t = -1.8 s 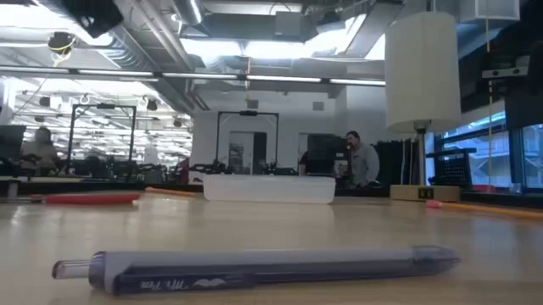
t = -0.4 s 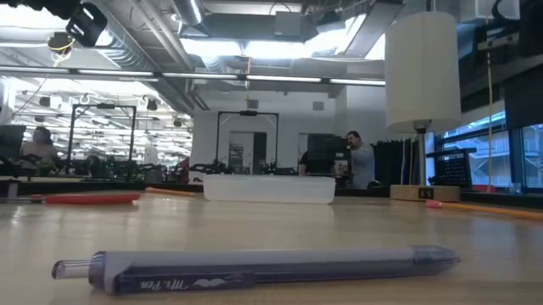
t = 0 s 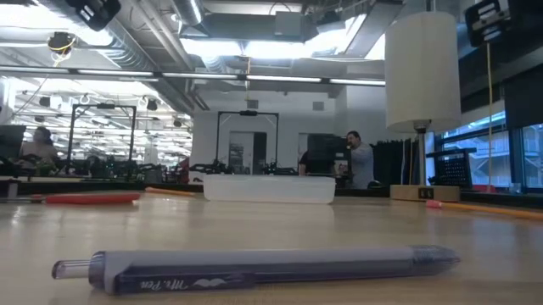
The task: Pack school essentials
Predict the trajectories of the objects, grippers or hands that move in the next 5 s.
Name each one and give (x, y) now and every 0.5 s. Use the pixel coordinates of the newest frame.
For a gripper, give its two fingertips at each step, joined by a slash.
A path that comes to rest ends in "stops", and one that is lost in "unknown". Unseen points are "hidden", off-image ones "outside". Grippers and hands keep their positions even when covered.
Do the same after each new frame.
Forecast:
robot's left gripper: outside (108, 21)/(108, 21) (112, 18)/(112, 18) (115, 20)/(115, 20) stops
robot's right gripper: outside outside (515, 2)/(511, 4) outside (467, 70)/(467, 71) (445, 122)/(446, 124) (423, 158)/(432, 160) (431, 195)/(440, 193) (427, 202)/(436, 199) (432, 211)/(439, 208) (431, 211)/(433, 211)

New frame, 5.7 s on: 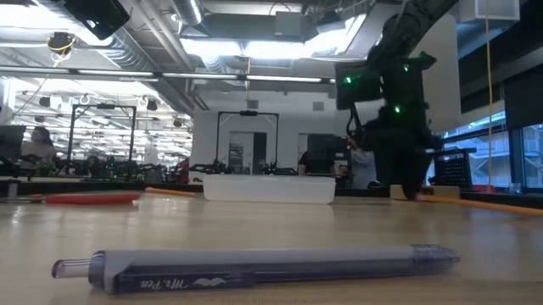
orange pencil with pink eraser: (484, 205) (453, 169) (355, 126) (292, 120) (281, 151) (290, 158) (292, 160) (295, 170) (299, 180) (303, 191) (305, 197)
translucent plastic box: (269, 188) (269, 188) (269, 188) (269, 188) (269, 188) (281, 189) (286, 189) (295, 189) (300, 189) (304, 190) (306, 190)
robot's right gripper: (411, 199)/(412, 199) (377, 160)/(379, 159) (299, 91)/(300, 91) (250, 65)/(251, 66) (243, 115)/(244, 115) (251, 129)/(252, 128) (252, 134)/(252, 134) (249, 152)/(249, 152) (250, 178)/(250, 178) (252, 189)/(252, 187) (260, 179)/(260, 177)

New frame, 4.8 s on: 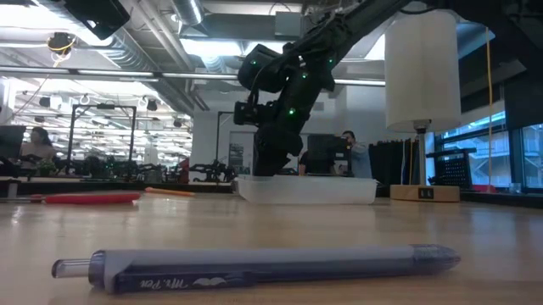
purple and white pen: (256, 268) (256, 268) (256, 268) (256, 268) (256, 268) (256, 268) (256, 268) (256, 268) (256, 268) (255, 268) (240, 268)
robot's left gripper: (118, 23)/(117, 22) (118, 22)/(117, 22) (102, 10)/(102, 10) outside outside outside outside stops
robot's right gripper: (254, 189)/(254, 188) (258, 145)/(258, 145) (270, 74)/(260, 78) outside/(290, 3) outside outside (162, 188)/(149, 178) (166, 260)/(158, 227) (174, 296)/(164, 254) outside/(174, 277) outside/(186, 291)

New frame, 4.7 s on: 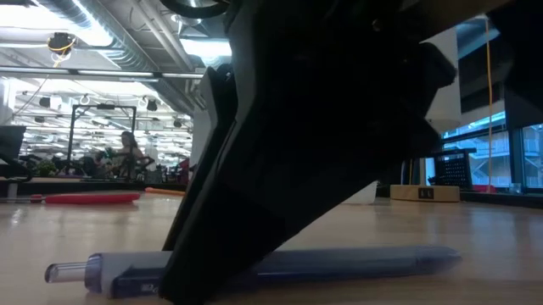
purple and white pen: (252, 269) (232, 267) (235, 251) (250, 202) (265, 154) (275, 142) (283, 139) (291, 137) (299, 153) (299, 176) (300, 193)
robot's left gripper: outside outside outside outside outside outside outside outside outside (114, 2)/(114, 2) (115, 3)/(115, 3)
robot's right gripper: outside/(181, 285) outside/(186, 291) (188, 267)/(186, 257) (216, 211)/(214, 207) (236, 153)/(232, 152) (248, 167)/(245, 165) (261, 160)/(259, 158) (271, 141)/(269, 139) (279, 164)/(278, 162) (275, 182)/(274, 181) (277, 193)/(276, 193)

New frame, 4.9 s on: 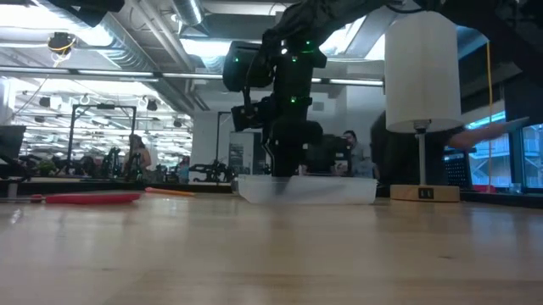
robot's left gripper: (115, 3)/(115, 3) (115, 3)/(115, 3) (115, 3)/(115, 3) (115, 3)/(115, 3) (115, 3)/(114, 2) outside (118, 41)/(118, 41) (97, 94)/(97, 94) (99, 106)/(99, 104) (102, 124)/(106, 118) (121, 168)/(126, 167)
robot's right gripper: (278, 193)/(276, 192) (275, 193)/(274, 193) (273, 193)/(272, 193) (273, 193)/(272, 193) (273, 193)/(271, 193) (265, 167)/(264, 168) (240, 92)/(238, 96) outside outside outside outside

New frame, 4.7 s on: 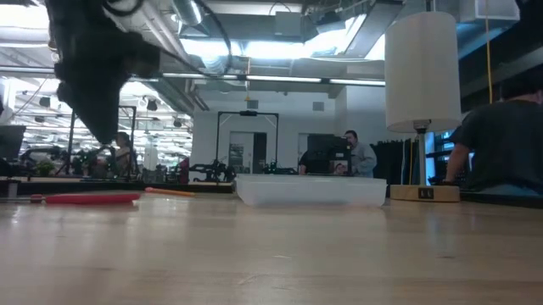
red-handled scissors: (68, 199) (68, 199) (68, 199) (68, 199) (68, 199) (68, 199) (71, 198) (96, 186) (151, 154) (216, 133) (280, 111)
robot's left gripper: (107, 144)/(112, 141) (121, 179)/(127, 180) (118, 190)/(123, 193) (127, 191)/(131, 193) (119, 202)/(123, 206) (119, 204)/(121, 206) (124, 205)/(124, 205) (149, 185)/(149, 185) (207, 130)/(208, 130) (271, 81)/(271, 81) (320, 67)/(320, 67)

